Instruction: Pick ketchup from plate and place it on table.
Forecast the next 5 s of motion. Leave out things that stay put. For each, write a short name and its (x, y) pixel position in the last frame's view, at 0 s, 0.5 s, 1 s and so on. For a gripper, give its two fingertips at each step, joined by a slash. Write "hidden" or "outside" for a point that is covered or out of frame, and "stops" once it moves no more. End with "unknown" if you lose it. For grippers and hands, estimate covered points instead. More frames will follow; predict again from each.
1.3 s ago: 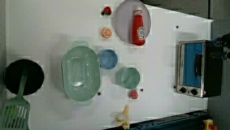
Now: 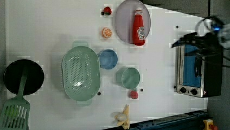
red ketchup bottle: (139, 28) (139, 28) (139, 27) (139, 25) (140, 24) (158, 23) (180, 27) (173, 38) (166, 50) (160, 60) (153, 64)
black robot gripper: (172, 46)/(185, 55) (149, 44)/(161, 50) (139, 36)/(147, 39) (134, 32)/(139, 33) (135, 32)/(140, 33) (153, 31)/(158, 32) (173, 34)/(178, 36) (167, 46)/(171, 47) (160, 58)/(165, 59) (159, 64)/(165, 67) (165, 63)/(174, 69)

